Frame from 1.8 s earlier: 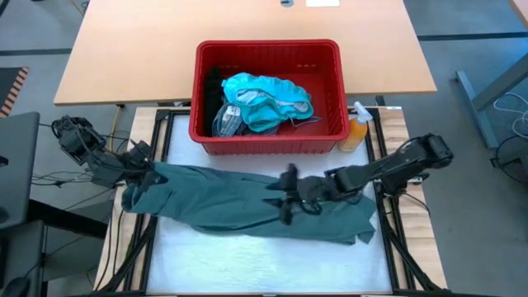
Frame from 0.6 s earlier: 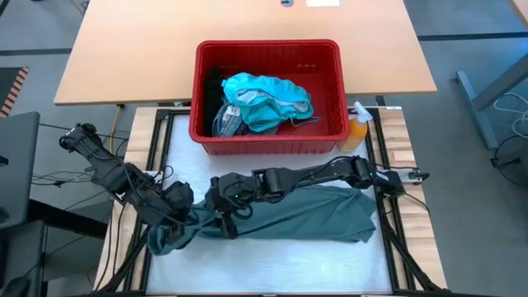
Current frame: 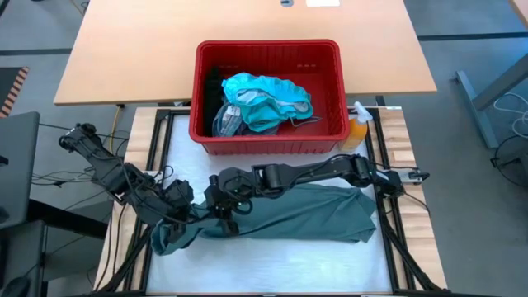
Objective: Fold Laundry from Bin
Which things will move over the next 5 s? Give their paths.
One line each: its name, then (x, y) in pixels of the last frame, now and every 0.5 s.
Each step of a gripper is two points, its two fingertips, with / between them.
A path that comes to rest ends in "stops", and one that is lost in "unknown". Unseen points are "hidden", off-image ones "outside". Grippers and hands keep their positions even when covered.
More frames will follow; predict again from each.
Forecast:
dark green trousers: (269, 216) (276, 214) (277, 199) (273, 187) (271, 183) (283, 190) (292, 195) (285, 193) stops
robot's left gripper: (202, 217)/(202, 219) (189, 206)/(189, 214) (192, 186)/(193, 194) (220, 211)/(220, 218) (274, 213)/(277, 218) (272, 191)/(273, 191) (260, 182)/(260, 182) (236, 167)/(236, 167) (215, 173)/(215, 173) (212, 174)/(212, 174) (205, 180)/(205, 180)
robot's right gripper: (201, 220)/(201, 219) (221, 208)/(221, 207) (237, 158)/(237, 156) (235, 138)/(235, 137) (233, 144)/(233, 142) (249, 152)/(248, 151) (288, 174)/(287, 173) (305, 186)/(303, 185) (313, 202)/(311, 201) (322, 209)/(321, 208) (338, 212)/(337, 211)

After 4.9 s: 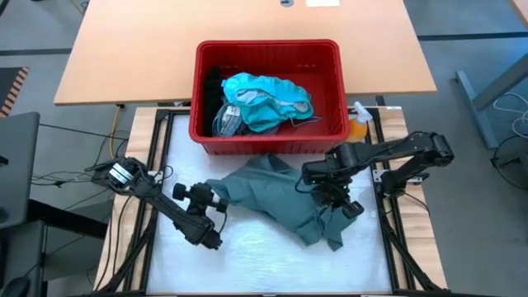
dark green trousers: (285, 196) (288, 197) (291, 199) (295, 200) (296, 200) (298, 200) (298, 200) (297, 202) (296, 204) (296, 208) (298, 214)
robot's left gripper: (205, 179)/(205, 179) (204, 183)/(204, 183) (207, 183)/(207, 183) (214, 190)/(214, 190) (231, 205)/(231, 205) (227, 201)/(227, 201) (226, 201)/(226, 201) (227, 199)/(227, 199) (227, 198)/(227, 198) (227, 199)/(227, 199) (230, 192)/(230, 192)
robot's right gripper: (337, 212)/(336, 211) (346, 214)/(341, 207) (357, 214)/(349, 202) (358, 230)/(352, 217) (336, 262)/(340, 247) (319, 248)/(329, 243) (320, 234)/(330, 229) (321, 221)/(321, 220) (334, 221)/(334, 221) (333, 261)/(335, 259) (344, 286)/(347, 283)

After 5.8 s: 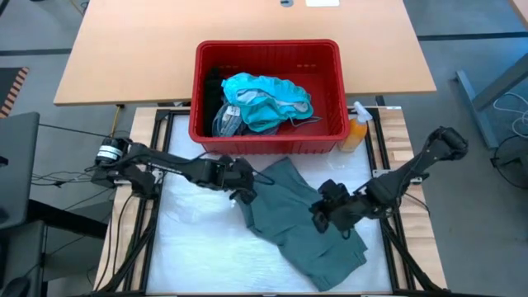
dark green trousers: (302, 224) (295, 234) (289, 244) stops
robot's left gripper: (246, 176)/(251, 183) (228, 207)/(232, 213) (211, 250)/(214, 256) (209, 246)/(213, 252) (212, 241)/(222, 248) (226, 249)/(234, 258) (228, 254)/(228, 254) stops
robot's right gripper: (308, 209)/(311, 205) (303, 235)/(305, 230) (318, 252)/(318, 246) (281, 224)/(280, 217) (268, 218)/(267, 213) (271, 220)/(270, 214) (255, 207)/(254, 202) (239, 211)/(241, 201) (230, 196)/(233, 186) (236, 210)/(239, 200) (248, 223)/(248, 211)

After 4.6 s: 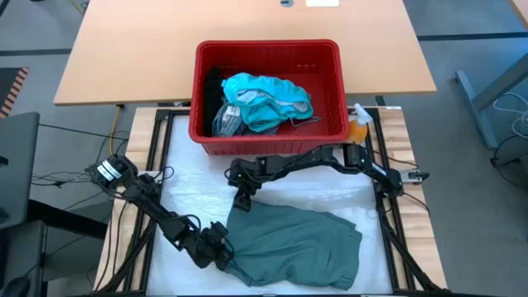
dark green trousers: (289, 244) (289, 245) (289, 246) (279, 230) (232, 180) (249, 205) (283, 250) (287, 246) (289, 245) stops
robot's left gripper: (229, 252)/(229, 252) (228, 253)/(228, 253) (228, 252)/(228, 252) (229, 236)/(229, 236) (207, 178)/(207, 178) (251, 228)/(251, 228) (261, 246)/(261, 246) (274, 216)/(274, 216) (274, 205)/(273, 208) (257, 183)/(257, 194) (241, 210)/(240, 222)
robot's right gripper: (238, 213)/(241, 202) (249, 225)/(248, 213) (248, 228)/(248, 227) (236, 203)/(236, 202) (236, 143)/(236, 142) (283, 200)/(282, 199) (289, 232)/(289, 231) (317, 230)/(317, 229) (319, 225)/(321, 223) (330, 213)/(338, 203) (288, 243)/(291, 232)

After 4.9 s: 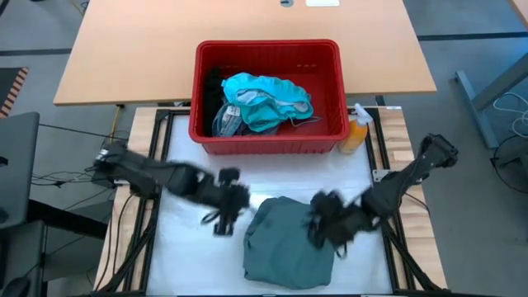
dark green trousers: (291, 243) (291, 243) (296, 238) (327, 205) (333, 197) (334, 196) (334, 199) (334, 199) (335, 199) (335, 199) (330, 198)
robot's left gripper: (244, 201)/(243, 213) (230, 218)/(229, 229) (226, 225)/(225, 237) (230, 215)/(231, 226) (239, 193)/(243, 202) (267, 212)/(268, 222) (294, 205)/(295, 215) (313, 213)/(314, 222) (308, 213)/(310, 222) (308, 196)/(308, 206) (263, 190)/(264, 203)
robot's right gripper: (303, 225)/(309, 215) (257, 268)/(257, 268) (263, 271)/(263, 271) (297, 231)/(297, 231) (309, 232)/(309, 232) (347, 222)/(348, 222) (347, 242)/(347, 242) (367, 220)/(367, 220) (380, 229)/(380, 228) (372, 204)/(372, 204) (342, 195)/(342, 195)

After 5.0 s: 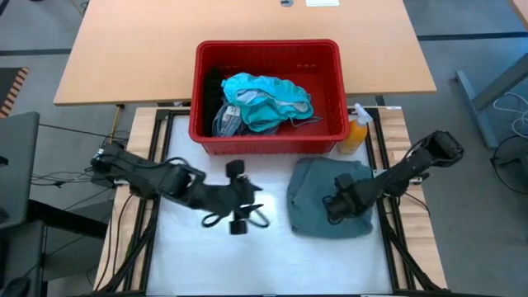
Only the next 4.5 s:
turquoise shorts: (266, 100) (266, 100) (266, 100) (266, 100) (266, 100) (266, 100) (263, 97) (267, 101) (288, 164) (324, 253)
robot's left gripper: (263, 190)/(264, 203) (228, 187)/(230, 195) (232, 201)/(232, 208) (236, 203)/(237, 211) (239, 163)/(243, 168) (238, 156)/(242, 159) (239, 163)/(242, 166) (235, 202)/(236, 209) (225, 219)/(225, 226) (224, 198)/(227, 204)
robot's right gripper: (342, 195)/(342, 195) (338, 185)/(338, 185) (309, 196)/(309, 196) (273, 138)/(274, 137) (279, 108)/(286, 101) (266, 110)/(272, 102) (265, 85)/(265, 84) (268, 68)/(268, 68) (286, 137)/(286, 136) (318, 253)/(318, 252)

